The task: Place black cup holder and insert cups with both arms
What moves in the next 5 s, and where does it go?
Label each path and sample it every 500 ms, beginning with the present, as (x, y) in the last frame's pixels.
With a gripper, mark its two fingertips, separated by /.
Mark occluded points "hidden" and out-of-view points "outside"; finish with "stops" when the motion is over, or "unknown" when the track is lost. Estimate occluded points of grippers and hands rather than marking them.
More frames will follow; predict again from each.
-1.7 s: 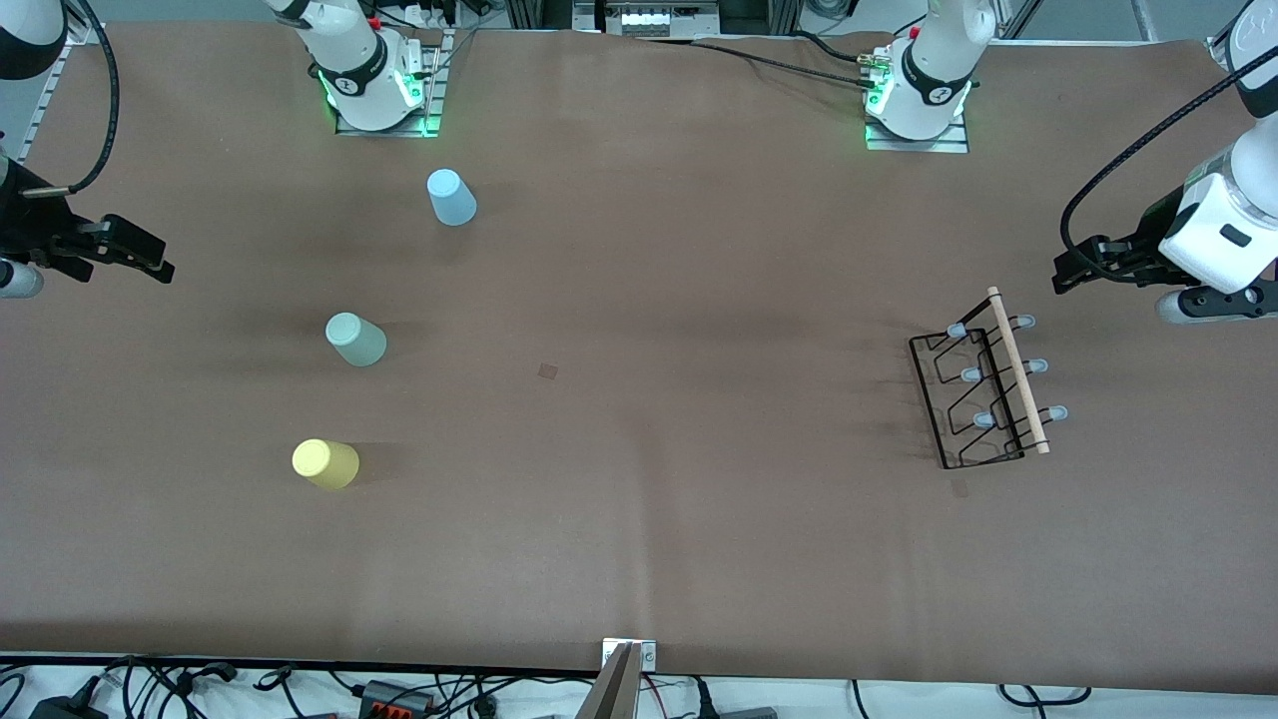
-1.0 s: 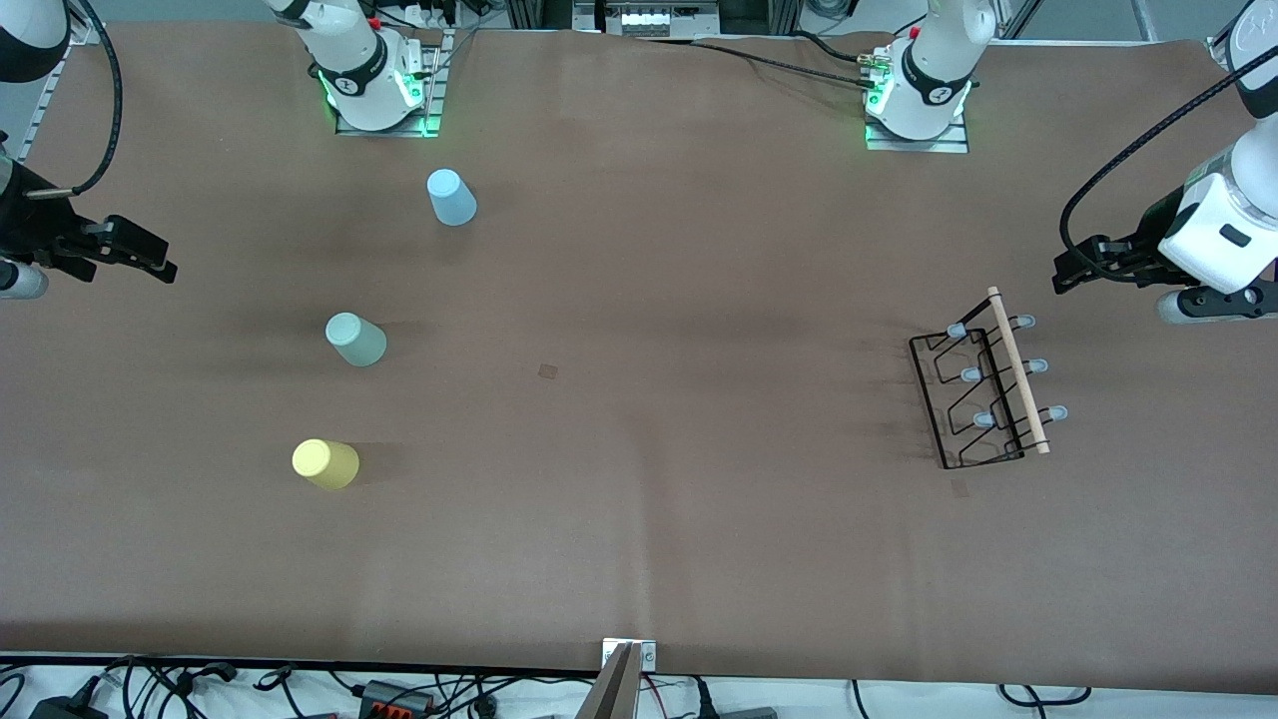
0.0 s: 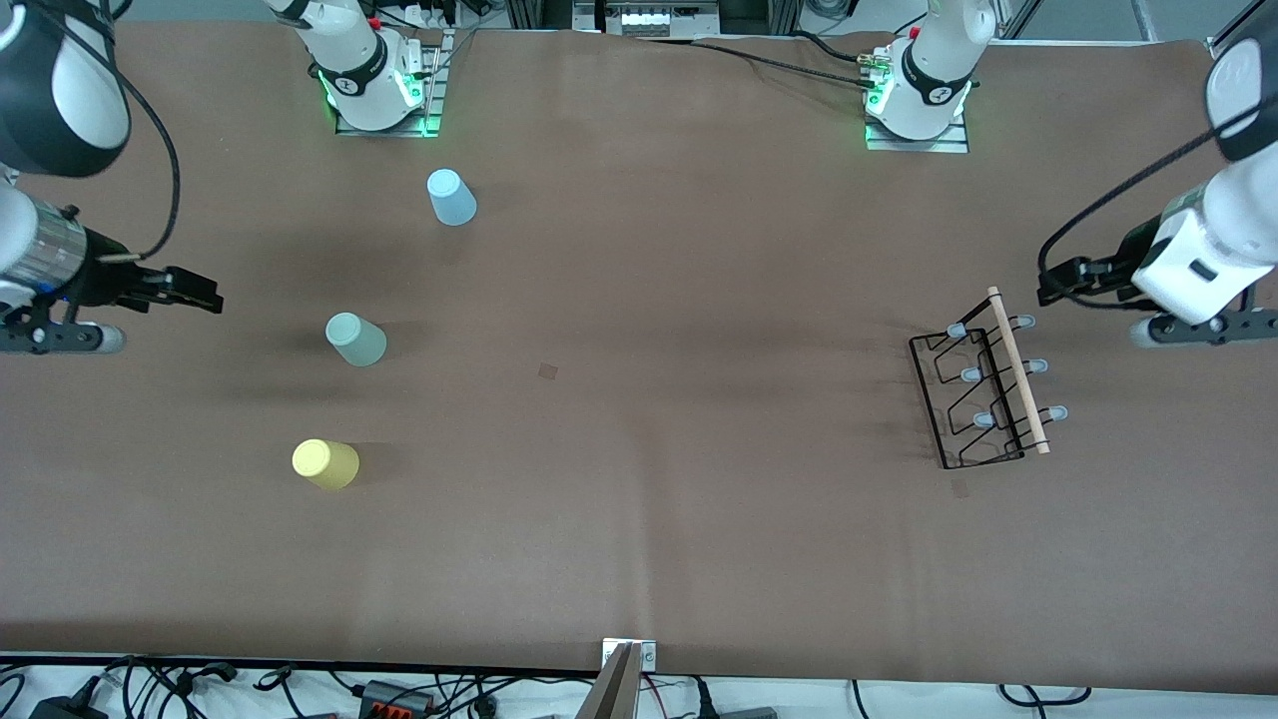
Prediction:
black wire cup holder with wooden handle: (983, 385) (983, 385) (983, 385) (983, 385) (983, 385) (936, 375) (846, 357) (739, 342) (673, 334) (653, 332) (643, 332)
pale green cup: (355, 340) (355, 340) (355, 340) (355, 340) (355, 340) (355, 340) (355, 340) (355, 341) (354, 344) (342, 356) (338, 362)
robot's left gripper: (1043, 298)/(1116, 294) (1007, 344)/(1073, 341) (1013, 353)/(1074, 351) (991, 351)/(1042, 350) (997, 353)/(1016, 353) (980, 352)/(990, 352) (861, 319)/(872, 321) (708, 289)/(719, 289) (663, 297)/(673, 297) (635, 292)/(645, 292) (627, 304)/(660, 302)
robot's right gripper: (148, 305)/(215, 306) (207, 337)/(269, 336) (245, 328)/(302, 329) (283, 328)/(338, 326) (306, 328)/(358, 328) (321, 331)/(371, 331) (322, 331)/(372, 331) (321, 327)/(372, 327) (330, 329)/(365, 328) (303, 340)/(341, 339) (308, 344)/(347, 341)

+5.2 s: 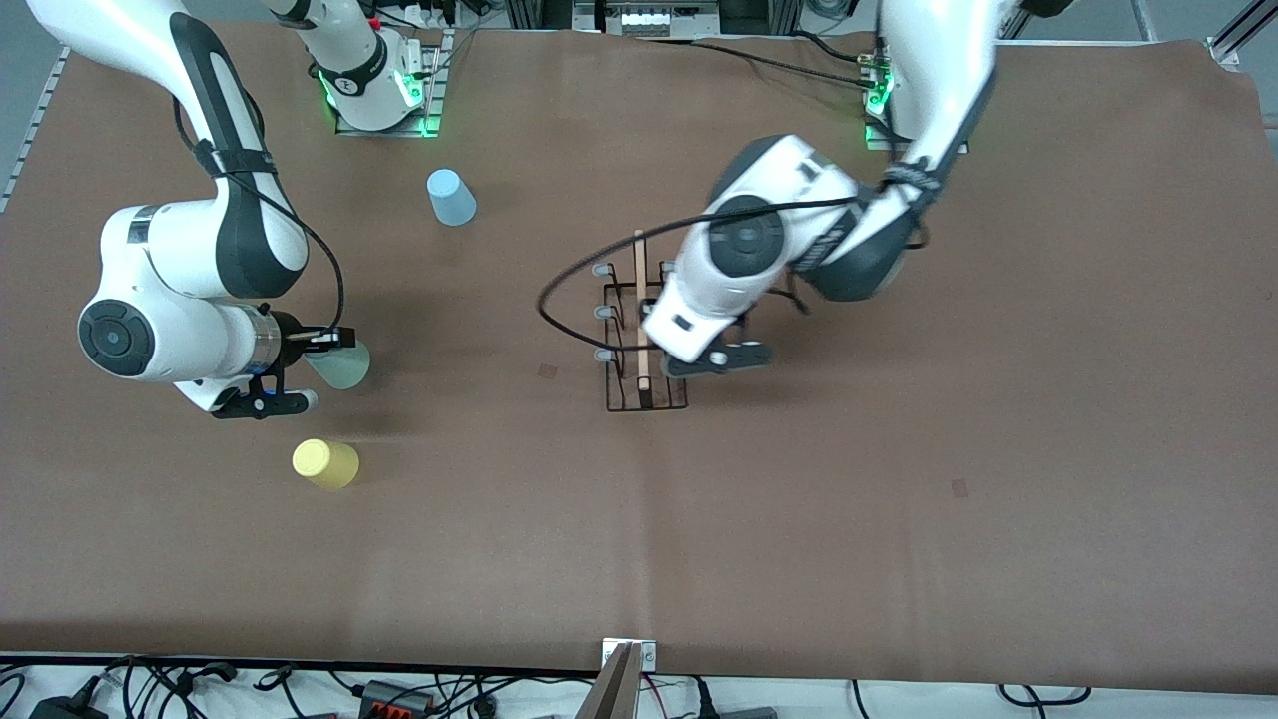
pale green cup: (339, 362) (334, 353) (402, 335) (526, 294) (578, 275) (596, 277) stops
robot's left gripper: (661, 322)/(713, 315) (814, 319)/(883, 317) (886, 290)/(959, 290) (877, 277)/(951, 280) (919, 291)/(993, 289) (971, 305)/(1046, 296) (991, 291)/(1066, 288) (994, 291)/(1068, 289) (994, 293)/(1069, 292) (1007, 293)/(1083, 290) (1006, 294)/(1081, 291)
robot's right gripper: (308, 343)/(347, 340) (302, 335)/(342, 333) (372, 320)/(413, 313) (498, 273)/(540, 264) (542, 253)/(582, 245) (562, 256)/(602, 248) (570, 252)/(609, 244) (575, 254)/(613, 246) (582, 261)/(619, 253) (581, 262)/(618, 255) (574, 267)/(629, 258)

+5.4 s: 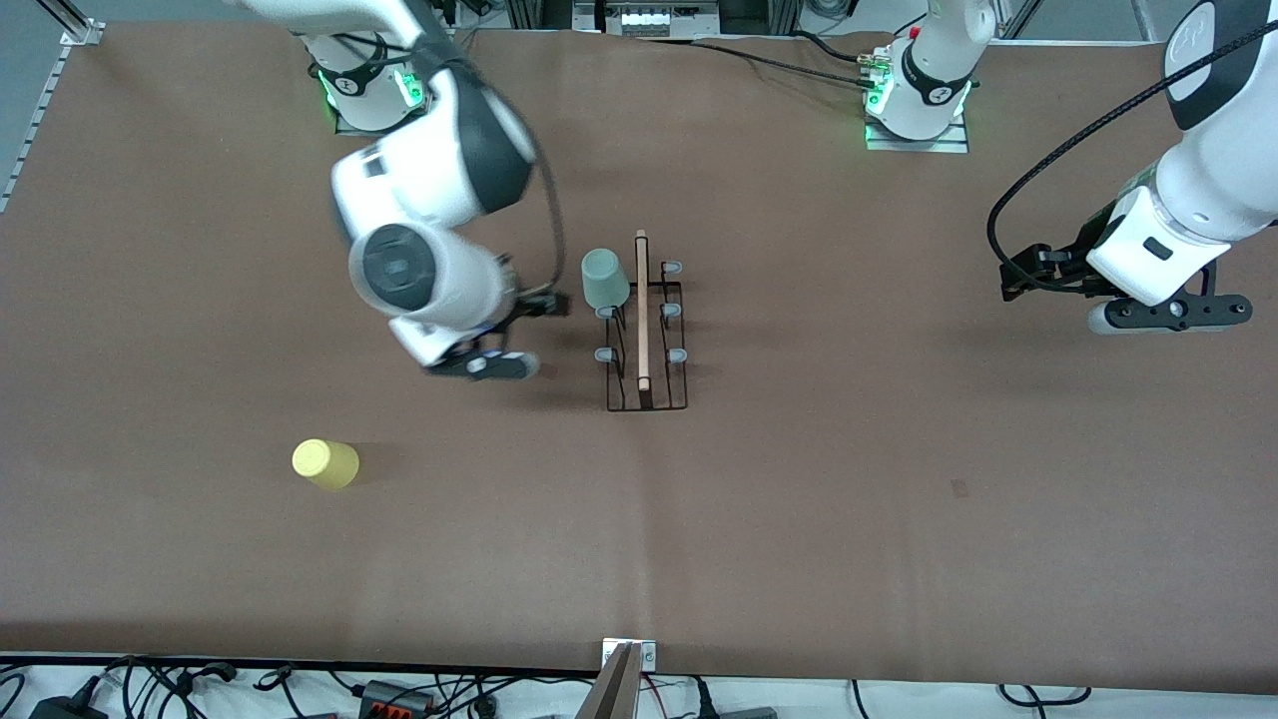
yellow cup: (326, 463) (326, 463) (326, 463) (328, 463) (335, 461) (341, 460) (403, 433) (487, 396) (571, 358) (593, 355) (601, 358)
robot's left gripper: (1006, 294)/(1081, 291) (1005, 296)/(1079, 293) (1005, 296)/(1079, 293) (1002, 296)/(1076, 293) (1023, 305)/(1086, 298) (1055, 318)/(1102, 317) (1025, 314)/(1086, 312) (1030, 315)/(1091, 312) stops
robot's right gripper: (489, 307)/(551, 310) (338, 399)/(398, 414) (260, 443)/(318, 451) (280, 461)/(335, 466) (287, 460)/(339, 460) (301, 459)/(339, 458) (387, 436)/(430, 431) (503, 373)/(547, 371) (545, 348)/(589, 347) (566, 345)/(608, 344) (574, 350)/(616, 349)

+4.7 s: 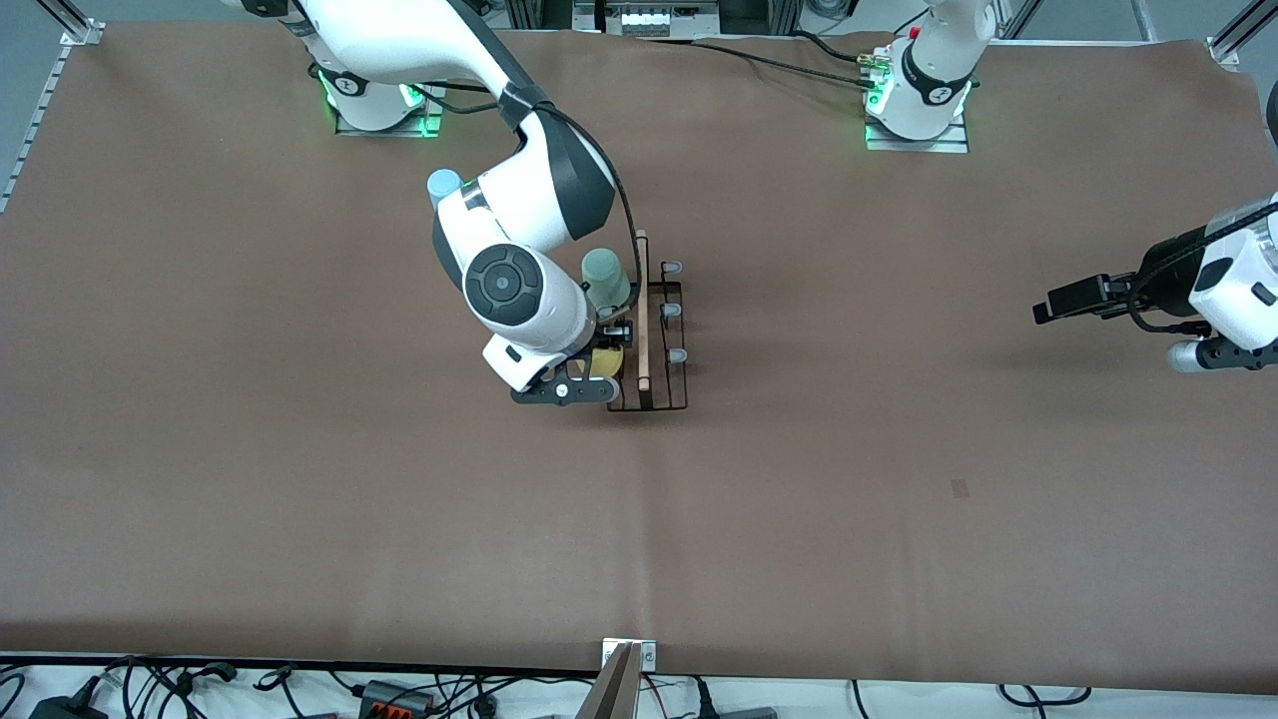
robot's left gripper: (1037, 316)/(1097, 312) (1037, 316)/(1097, 312) (1040, 316)/(1100, 313) (1066, 326)/(1119, 328) (1053, 323)/(1108, 327) (1050, 326)/(1115, 323) stops
robot's right gripper: (572, 346)/(614, 345) (575, 354)/(617, 353) (579, 357)/(620, 356) (578, 358)/(631, 356) (557, 368)/(617, 367) (465, 368)/(532, 375) (376, 377)/(442, 391) (239, 377)/(311, 393) (112, 355)/(185, 366) (87, 330)/(165, 339) (93, 304)/(169, 310)

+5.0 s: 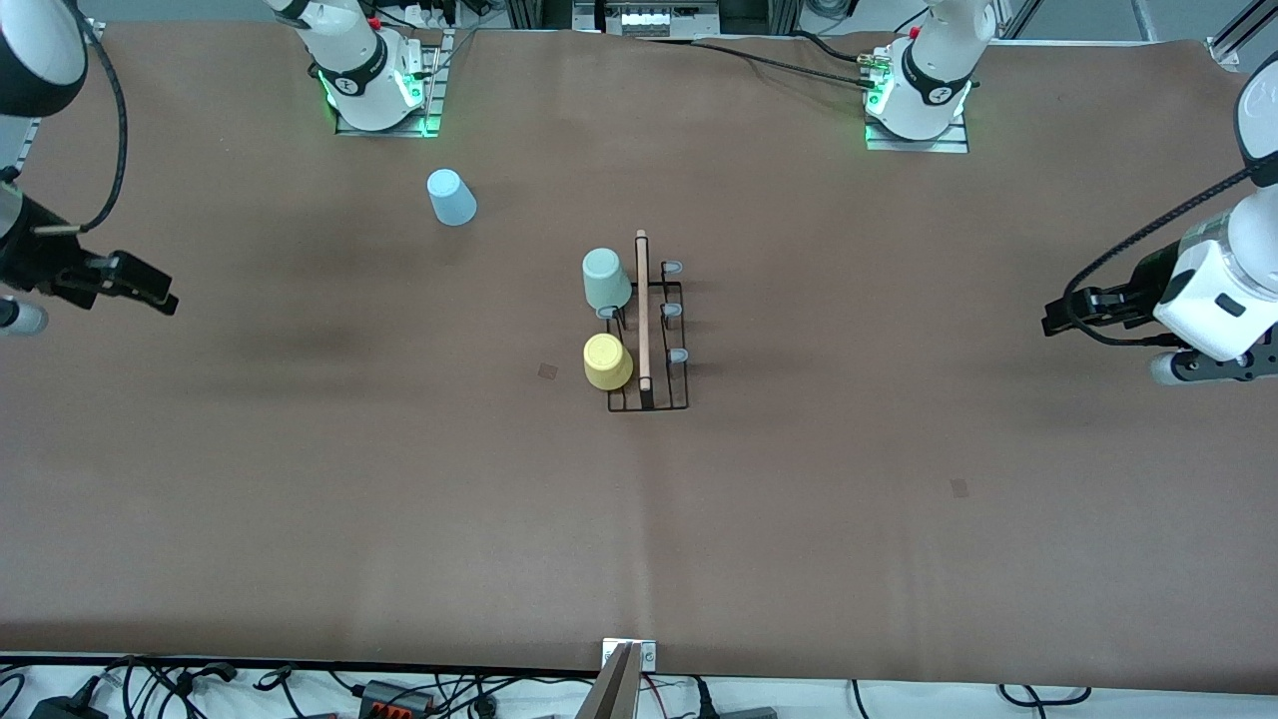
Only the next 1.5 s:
robot's right gripper: (94, 302)/(170, 308) (95, 276)/(172, 280) stops

